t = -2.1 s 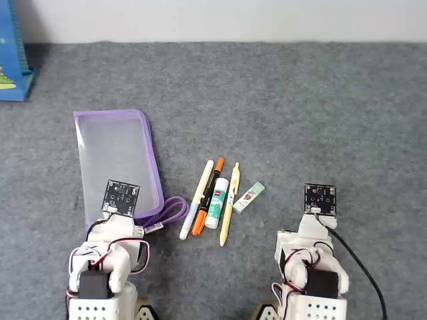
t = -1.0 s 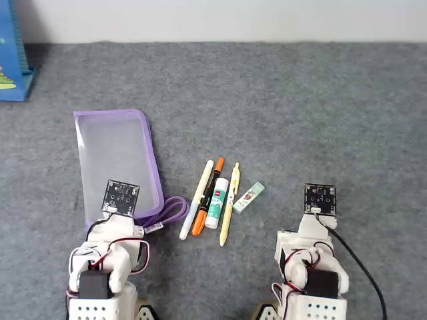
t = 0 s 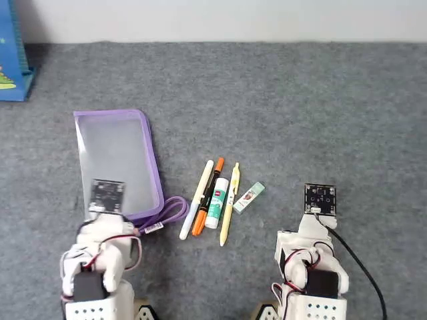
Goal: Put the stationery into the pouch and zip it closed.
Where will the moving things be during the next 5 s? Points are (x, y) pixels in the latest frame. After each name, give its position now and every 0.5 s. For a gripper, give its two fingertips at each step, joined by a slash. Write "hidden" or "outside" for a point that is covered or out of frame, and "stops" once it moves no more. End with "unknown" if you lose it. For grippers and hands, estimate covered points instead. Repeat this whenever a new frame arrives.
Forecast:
left gripper: (111, 223)/(118, 223) (64, 234)/(70, 232) (53, 238)/(59, 234) stops
right gripper: (306, 227)/(313, 227) (306, 227)/(313, 227) (299, 225)/(306, 225) (290, 224)/(296, 222) (273, 221)/(279, 218) (218, 217)/(224, 209) (173, 219)/(180, 206) (167, 219)/(175, 203) (169, 211)/(178, 195) (167, 216)/(175, 199) (157, 224)/(162, 209)

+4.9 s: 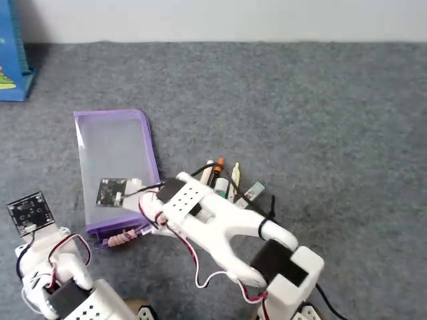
purple-trimmed mesh zipper pouch: (118, 170) (118, 170) (119, 169) (140, 165) (140, 165) (140, 165) (140, 165) (146, 161) (146, 152) (145, 145) (145, 143)
left gripper: (53, 238)/(59, 235) (54, 238)/(60, 235) (54, 238)/(60, 235) (54, 238)/(60, 235) (54, 238)/(60, 235) (54, 238)/(60, 235) (54, 238)/(60, 235) (70, 228)/(77, 225) (92, 209)/(116, 205) (110, 198)/(145, 195) (119, 194)/(154, 194)
right gripper: (157, 225)/(163, 208) (157, 222)/(160, 215) (179, 207)/(183, 201) (222, 184)/(228, 176) (210, 202)/(220, 186) (187, 218)/(194, 200) (180, 222)/(184, 210) (184, 210)/(188, 203) (178, 193)/(183, 187) (168, 184)/(173, 178) (165, 182)/(169, 176)

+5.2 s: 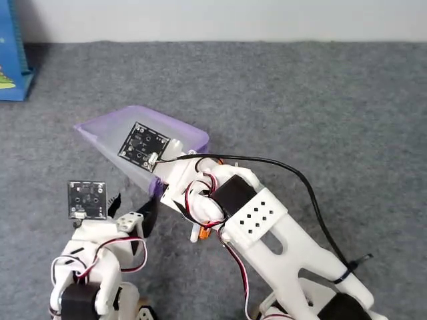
purple-trimmed mesh zipper pouch: (145, 143) (145, 143) (145, 143) (147, 143) (151, 144) (162, 148) (173, 149) (183, 150) (185, 151) (173, 153) (153, 162)
left gripper: (120, 193)/(156, 194) (123, 190)/(159, 192) (121, 189)/(157, 189) (125, 188)/(151, 189) (122, 185)/(128, 185) (115, 185)/(122, 184) (114, 184)/(132, 182) (116, 182)/(144, 181) (127, 179)/(151, 182) (126, 183)/(132, 182) (106, 183)/(112, 183)
right gripper: (165, 182)/(169, 176) (165, 183)/(170, 177) (167, 184)/(172, 178) (169, 184)/(174, 178) (175, 183)/(180, 178) (202, 178)/(206, 173) (216, 177)/(221, 172) (227, 177)/(231, 171) (225, 179)/(230, 173) (229, 177)/(238, 168) (235, 180)/(263, 160)

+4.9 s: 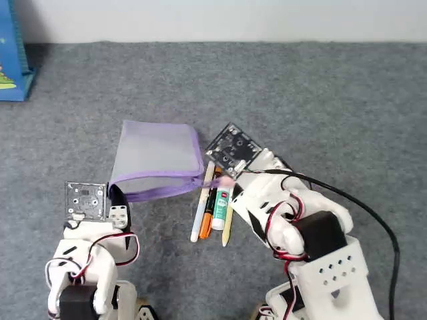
purple-trimmed mesh zipper pouch: (156, 161) (142, 167) (142, 161) stops
mint green eraser: hidden hidden (249, 197) (249, 197) (251, 199) (251, 200) (246, 208) (250, 211) (248, 211) (248, 213) (244, 214)
left gripper: (108, 185)/(114, 184) (97, 179)/(103, 179) (95, 171)/(101, 170) (99, 173)/(105, 173) stops
right gripper: (234, 180)/(261, 159) (241, 182)/(271, 167) (247, 184)/(274, 178) (247, 185)/(271, 183) (251, 187)/(272, 187) (258, 187)/(276, 189) (254, 193)/(275, 195) (248, 199)/(271, 199) (243, 205)/(266, 207) (240, 207)/(262, 210) (240, 207)/(252, 210)

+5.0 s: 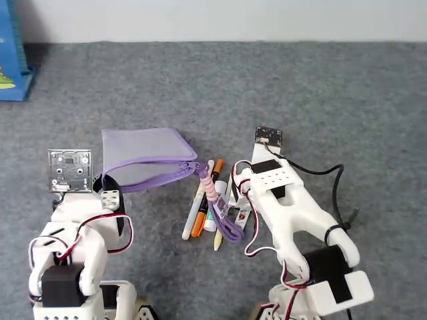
mint green eraser: (244, 214) (256, 198) (238, 174) (197, 144) (167, 132) (153, 141) (142, 150) (134, 161) (132, 161) stops
left gripper: (99, 174)/(106, 174) (99, 174)/(106, 174) (99, 171)/(106, 170) (98, 167)/(105, 166) (100, 163)/(107, 162) (103, 163)/(110, 162) (103, 164)/(110, 163) (99, 164)/(106, 164) (87, 165)/(94, 164) stops
right gripper: (240, 207)/(252, 210) (252, 190)/(265, 192) (231, 168)/(245, 165) (188, 142)/(204, 133) (157, 133)/(173, 119) (144, 143)/(158, 129) (142, 146)/(160, 128) (172, 158)/(199, 139) (234, 180)/(266, 177) (226, 194)/(254, 189) (235, 191)/(256, 188)

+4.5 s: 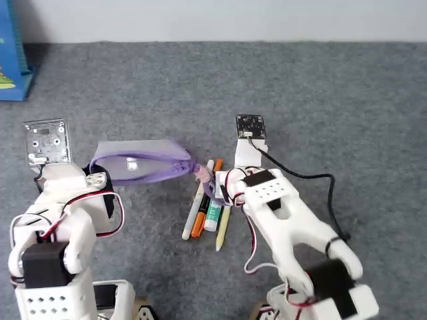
purple-trimmed mesh zipper pouch: (140, 162) (139, 163) (139, 164) (138, 161) (138, 159) (138, 159) (138, 159) (134, 157) (136, 155) (134, 155) (108, 158)
yellow click pen: (227, 209) (231, 210) (236, 211) (243, 207) (248, 206) (247, 198) (246, 173) (206, 147) (175, 95) (128, 133) (128, 132)
left gripper: (87, 165)/(94, 164) (88, 165)/(95, 164) (89, 165)/(95, 164) (88, 165)/(95, 164) (87, 165)/(94, 164) (87, 165)/(94, 164) (87, 165)/(94, 164) (82, 156)/(89, 155) (85, 156)/(93, 155) (83, 157)/(91, 155) (56, 166)/(63, 163)
right gripper: (226, 194)/(254, 189) (235, 191)/(256, 188) (244, 188)/(259, 187) (249, 186)/(267, 185) (253, 186)/(268, 187) (253, 178)/(260, 180) (246, 152)/(254, 152) (207, 123)/(219, 120) (192, 85)/(199, 82) (180, 103)/(187, 99) (208, 134)/(213, 130)

